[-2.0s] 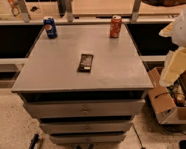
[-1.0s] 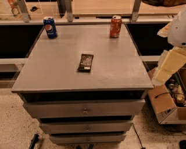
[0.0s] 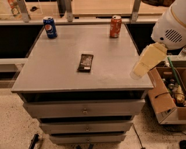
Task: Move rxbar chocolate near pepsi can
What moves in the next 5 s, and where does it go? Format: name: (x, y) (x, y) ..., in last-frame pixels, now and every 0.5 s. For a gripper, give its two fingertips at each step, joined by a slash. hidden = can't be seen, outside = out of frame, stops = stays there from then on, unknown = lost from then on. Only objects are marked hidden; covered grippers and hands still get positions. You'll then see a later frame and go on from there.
robot gripper with yellow fingers: (134, 77)/(152, 36) (127, 73)/(148, 34) (120, 68)/(143, 32) (113, 67)/(138, 33) (107, 71)/(130, 37) (102, 75)/(123, 41) (100, 76)/(121, 42) (87, 73)/(112, 46) (75, 71)/(103, 49) (69, 69)/(103, 53) (62, 67)/(103, 57)

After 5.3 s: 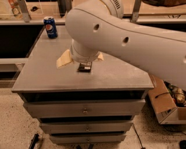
robot gripper with yellow fingers: (58, 66)/(103, 59) (59, 66)/(103, 59) (58, 66)/(102, 58) (58, 67)/(102, 58) (59, 67)/(102, 58) (61, 65)/(103, 57) (64, 62)/(104, 55) (65, 62)/(105, 55) (66, 63)/(104, 58) (67, 64)/(104, 58) (68, 64)/(102, 58)

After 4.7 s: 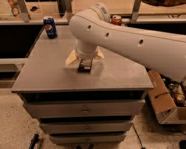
black rxbar chocolate bar: (86, 63) (86, 63) (86, 63) (84, 63) (84, 63) (84, 62) (84, 61) (80, 55) (75, 49) (71, 45) (67, 41)
robot gripper with yellow fingers: (67, 64)/(104, 58) (69, 64)/(102, 59) (75, 65)/(94, 61) (77, 64)/(92, 62) (78, 64)/(90, 62) (78, 63)/(90, 61) (78, 62)/(90, 59) (74, 56)/(85, 53) (69, 51)/(80, 47) (66, 47)/(76, 43) (62, 43)/(72, 39)

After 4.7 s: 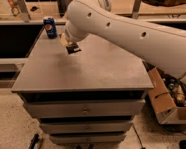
black rxbar chocolate bar: (69, 44) (66, 40) (63, 37) (59, 34) (58, 33) (58, 32) (58, 32) (58, 32) (59, 33) stops
robot gripper with yellow fingers: (64, 46)/(74, 42) (61, 42)/(71, 37) (58, 39)/(67, 34) (55, 37)/(64, 32) (54, 35)/(62, 30) (54, 35)/(61, 29) (54, 35)/(61, 29) (55, 35)/(62, 30) (55, 36)/(63, 31) stops

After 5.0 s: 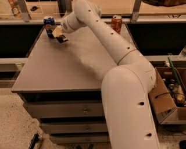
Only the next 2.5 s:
black rxbar chocolate bar: (58, 34) (59, 35) (59, 36) (59, 37) (59, 38) (59, 40)
robot gripper with yellow fingers: (54, 36)/(62, 32) (54, 37)/(62, 32) (55, 37)/(62, 33) (54, 38)/(63, 32) (53, 38)/(65, 29) (52, 38)/(66, 27)

